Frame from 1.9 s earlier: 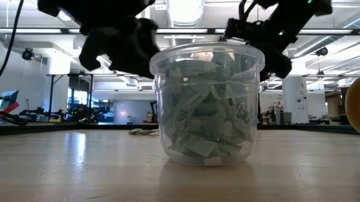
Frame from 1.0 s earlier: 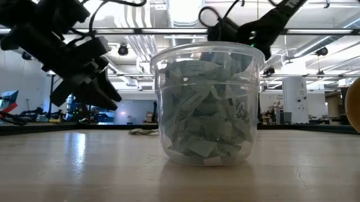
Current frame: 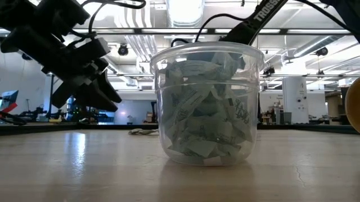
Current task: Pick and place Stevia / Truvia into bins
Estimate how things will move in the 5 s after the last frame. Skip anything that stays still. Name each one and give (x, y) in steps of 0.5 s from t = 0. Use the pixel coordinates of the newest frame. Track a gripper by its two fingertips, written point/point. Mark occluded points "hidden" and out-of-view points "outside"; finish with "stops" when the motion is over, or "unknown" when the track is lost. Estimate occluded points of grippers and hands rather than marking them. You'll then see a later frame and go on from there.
green and white sweetener packet: hidden hidden hidden hidden (201, 46) (206, 52) (211, 57) (215, 62) (218, 65) stops
robot's left gripper: (119, 100)/(116, 108) (121, 99)/(118, 106) (123, 97)/(120, 103) (126, 93)/(124, 99) (128, 90)/(127, 95) (129, 89)/(127, 94) (129, 88)/(128, 93) (129, 88)/(128, 93) (129, 89)/(128, 94) (130, 110)/(132, 114) (139, 126)/(141, 130)
robot's right gripper: (197, 134)/(196, 132) (199, 126)/(198, 125) (198, 104)/(198, 105) (196, 60)/(194, 62) (206, 25)/(203, 27) (216, 52)/(214, 54) (219, 47)/(216, 49) (221, 53)/(209, 62) (229, 48)/(212, 61) (212, 73)/(208, 72) (227, 86)/(223, 85)

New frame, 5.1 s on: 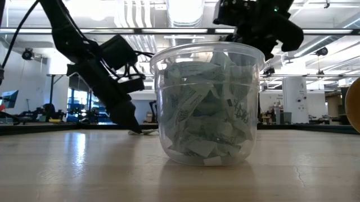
green and white sweetener packet: (143, 132) (143, 132) (144, 132) (145, 110) (147, 74) (167, 47) (195, 45) (191, 57) (190, 59) (190, 61) (187, 65)
robot's left gripper: (137, 127)/(140, 132) (133, 131)/(135, 135) (135, 133)/(136, 134) (137, 121)/(137, 121) (147, 71)/(147, 71) (164, 50)/(164, 50) (191, 49)/(190, 49) (200, 63)/(189, 57) (211, 52)/(192, 39) (206, 54)/(197, 51) (197, 66)/(196, 66)
robot's right gripper: (230, 84)/(226, 83) (236, 71)/(234, 71) (236, 69)/(234, 70) (237, 78)/(235, 78) (231, 82)/(230, 81) stops

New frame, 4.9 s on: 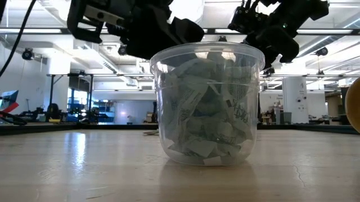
robot's left gripper: (196, 67)/(196, 67) (188, 68)/(188, 68) (198, 36)/(190, 34) (139, 73)/(134, 75) (105, 97)/(101, 100) (102, 97)/(98, 100) (105, 95)/(101, 97) (106, 95)/(102, 97) (107, 93)/(103, 95) (109, 91)/(105, 93) (115, 82)/(112, 82)
robot's right gripper: (229, 83)/(228, 83) (228, 83)/(227, 83) (228, 84)/(227, 84) (219, 75)/(219, 76) (189, 83)/(188, 84) (180, 116)/(177, 115) (183, 136)/(180, 135) (183, 135)/(182, 134) (180, 104)/(180, 104) (186, 73)/(186, 73) (194, 70)/(194, 70)

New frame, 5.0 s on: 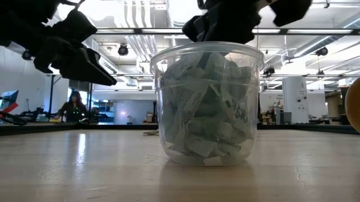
green and white sweetener packet: (199, 47) (206, 34) (210, 40) (211, 45) stops
green and white sweetener packet: (156, 133) (156, 133) (156, 133) (156, 133) (156, 133) (156, 133) (156, 133) (156, 133) (155, 127) hidden (185, 25)
robot's left gripper: (115, 82)/(112, 82) (117, 78)/(115, 77) (117, 77)/(115, 76) (117, 77)/(115, 76) (117, 78)/(114, 77) (138, 105)/(139, 106) (154, 124)/(156, 126) (153, 136)/(154, 137) (155, 132)/(155, 132) (168, 91)/(168, 90) (185, 40)/(184, 40)
robot's right gripper: (194, 70)/(194, 70) (209, 55)/(209, 55) (211, 60)/(211, 60) (220, 61)/(210, 62) outside/(217, 5) (230, 62)/(227, 59) (251, 63)/(249, 62) (256, 57)/(254, 56) (256, 57)/(254, 57) (255, 56)/(254, 56) (254, 55)/(252, 55)

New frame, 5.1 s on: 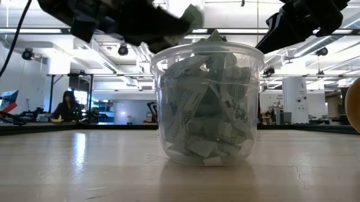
green and white sweetener packet: (185, 25) (212, 34) (212, 51) (212, 52) (210, 57) stops
robot's left gripper: (189, 33)/(188, 32) (207, 56)/(206, 56) (212, 54)/(193, 42) (164, 78)/(155, 77) (127, 94)/(119, 99) (131, 87)/(129, 90) (138, 84)/(141, 85) stops
robot's right gripper: (253, 55)/(252, 55) (251, 53)/(251, 53) (252, 55)/(251, 55) (242, 46)/(240, 48) (208, 85)/(206, 87) (213, 112)/(209, 111) (216, 144)/(211, 142) (216, 138)/(208, 139) (209, 134)/(203, 134) (197, 124)/(192, 123) (183, 145)/(179, 143)

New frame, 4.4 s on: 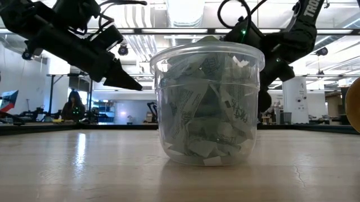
green and white sweetener packet: (210, 57) (210, 57) (210, 57) (210, 57) (210, 57) (210, 57) (210, 57) (210, 57) (210, 60) (210, 63) (208, 72)
robot's left gripper: (138, 86)/(141, 88) (138, 86)/(141, 88) (137, 87)/(140, 89) (129, 99)/(130, 102) (127, 102)/(128, 105) (128, 100)/(130, 102) (128, 101)/(130, 102) (128, 101)/(129, 103) (129, 99)/(131, 100) (130, 98)/(132, 99) (129, 100)/(130, 101)
robot's right gripper: (200, 128)/(196, 127) (184, 143)/(180, 142) (185, 139)/(185, 139) (185, 96)/(185, 96) (200, 120)/(200, 120) (203, 132)/(205, 131) (202, 125)/(202, 125) (200, 85)/(200, 85) (221, 38)/(221, 38) (210, 50)/(210, 50) (207, 65)/(207, 65)

